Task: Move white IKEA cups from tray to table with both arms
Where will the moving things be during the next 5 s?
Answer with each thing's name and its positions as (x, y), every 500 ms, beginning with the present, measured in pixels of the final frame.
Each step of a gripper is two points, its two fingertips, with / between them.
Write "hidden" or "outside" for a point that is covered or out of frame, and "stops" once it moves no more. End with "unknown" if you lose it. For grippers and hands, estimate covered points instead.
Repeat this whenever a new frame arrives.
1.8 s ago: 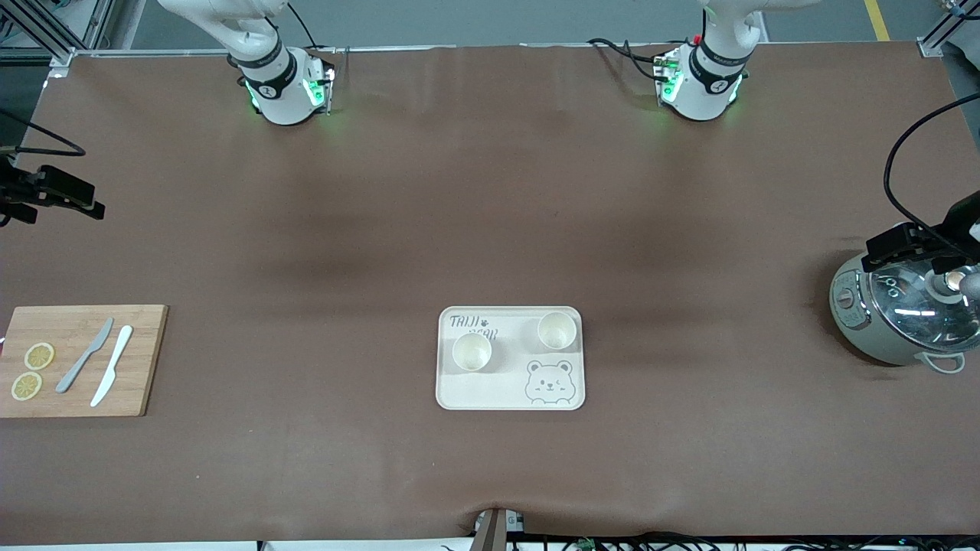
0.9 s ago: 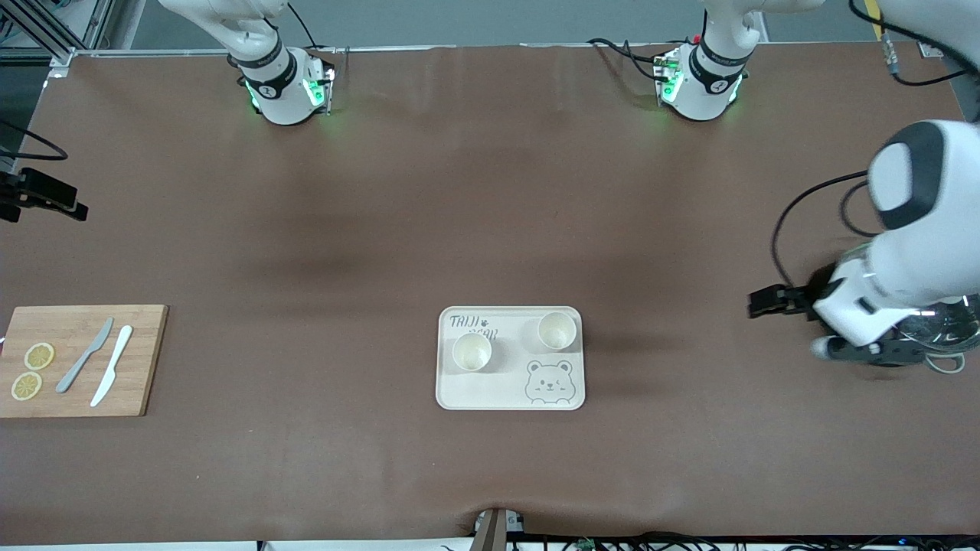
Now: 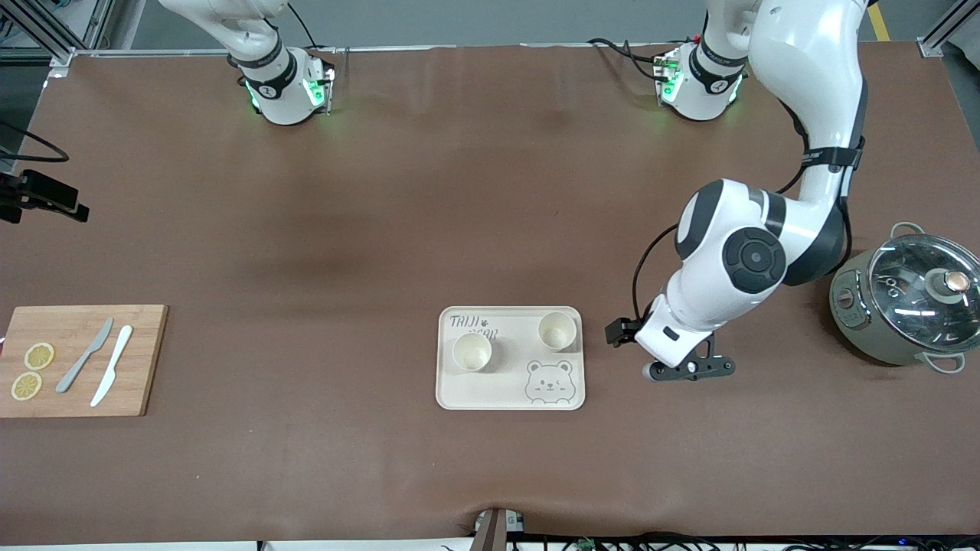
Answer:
white cup: (557, 331) (557, 331) hidden hidden hidden hidden hidden hidden hidden (666, 280) (680, 277)
robot's left gripper: (616, 342)/(663, 339) (581, 341)/(626, 337) (565, 336)/(610, 332) (564, 336)/(608, 332) (553, 337)/(595, 332) (553, 338)/(594, 332) (555, 338)/(572, 334) (567, 342)/(569, 341) (605, 319)/(607, 319) (677, 287)/(678, 287) (699, 284)/(700, 284)
robot's right gripper: (22, 217)/(84, 215) (23, 217)/(85, 216) (32, 221)/(94, 219) (135, 239)/(192, 240) (303, 308)/(350, 319) (378, 336)/(422, 345) (400, 345)/(443, 352) (416, 346)/(457, 352) (428, 347)/(468, 352) (434, 349)/(465, 353) (450, 353)/(453, 354)

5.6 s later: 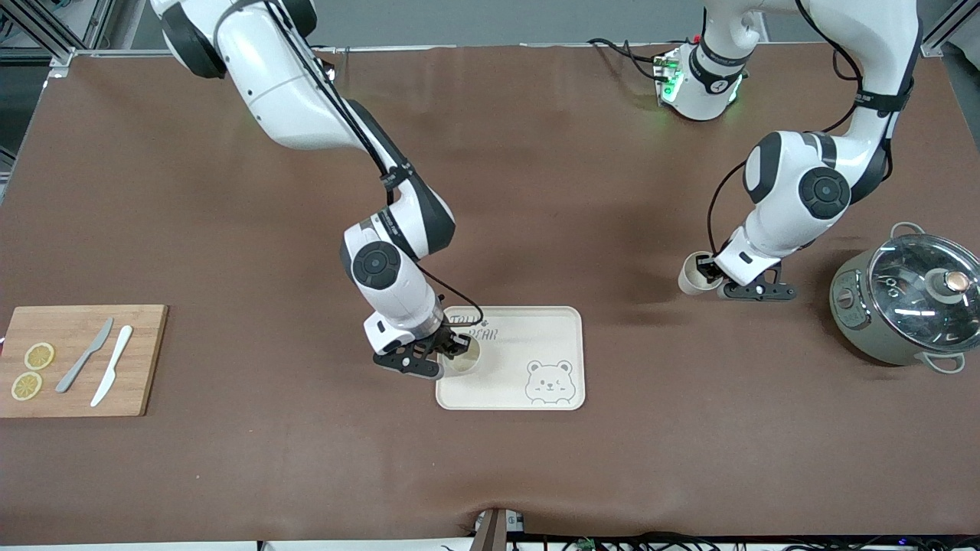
white cup: (461, 352) (349, 326) (242, 317) (223, 325) (234, 335) (237, 341) (241, 346) stops
white cup: (698, 274) (690, 278) (675, 284) (669, 286) stops
robot's left gripper: (709, 279)/(711, 279) (703, 282)/(705, 282) (680, 290)/(681, 290) (680, 291)/(681, 291) (679, 291)/(681, 291) (679, 293)/(680, 294) (677, 295)/(678, 295) (664, 292)/(691, 295) (664, 288)/(703, 292) (672, 288)/(713, 292) (737, 298)/(782, 298)
robot's right gripper: (449, 354)/(451, 354) (344, 325)/(346, 325) (205, 319)/(207, 319) (215, 333)/(217, 333) (218, 341)/(220, 341) (227, 351)/(229, 351) (231, 355)/(233, 355) (177, 347)/(209, 341) (50, 278)/(113, 267) outside/(60, 203) (5, 213)/(75, 215)

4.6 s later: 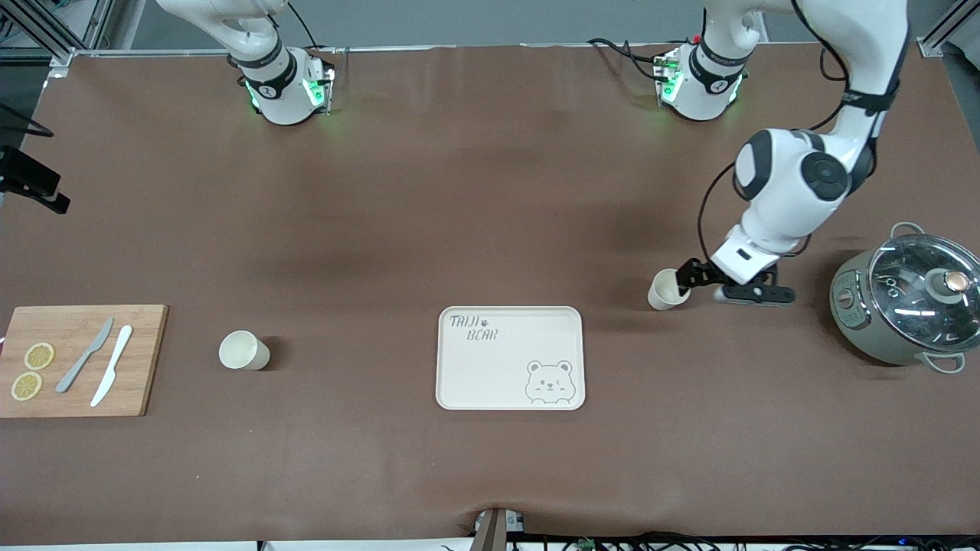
robot's left gripper: (682, 293)/(724, 296) (746, 299)/(791, 299) (795, 310)/(845, 308) (812, 314)/(864, 310) (809, 285)/(864, 284) (767, 263)/(826, 267) (789, 237)/(850, 240) (809, 218)/(873, 221) (827, 221)/(895, 227) stops
robot's right gripper: outside/(63, 207) (5, 212)/(75, 215) (24, 227)/(90, 230) (27, 238)/(94, 240) (31, 238)/(98, 240) (38, 242)/(104, 243) (47, 244)/(110, 244) stops

